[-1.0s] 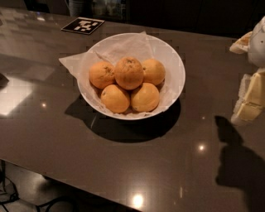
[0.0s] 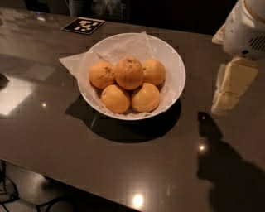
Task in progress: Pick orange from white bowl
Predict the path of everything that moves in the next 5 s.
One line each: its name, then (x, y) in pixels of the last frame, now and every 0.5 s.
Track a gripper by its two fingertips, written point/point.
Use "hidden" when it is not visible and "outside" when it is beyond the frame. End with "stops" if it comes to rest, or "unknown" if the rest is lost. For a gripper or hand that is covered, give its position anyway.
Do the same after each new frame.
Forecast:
orange: (129, 73) (129, 73) (129, 73) (129, 73) (129, 73) (129, 73) (129, 73) (129, 74) (129, 74) (129, 72) (130, 67)
robot gripper: (219, 112)/(214, 42) (205, 107)/(195, 37) (190, 101)/(176, 31) (170, 98)/(145, 33) (156, 94)/(126, 35) (149, 89)/(124, 40) (146, 89)/(125, 46) (144, 90)/(127, 53) (143, 92)/(130, 60) (142, 90)/(132, 63) (140, 84)/(133, 58)

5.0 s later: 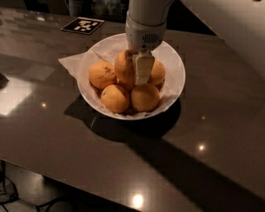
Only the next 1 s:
orange: (130, 67) (131, 62) (133, 58)
robot gripper: (140, 84)/(133, 58) (143, 81)/(135, 52) (145, 79)/(137, 47)

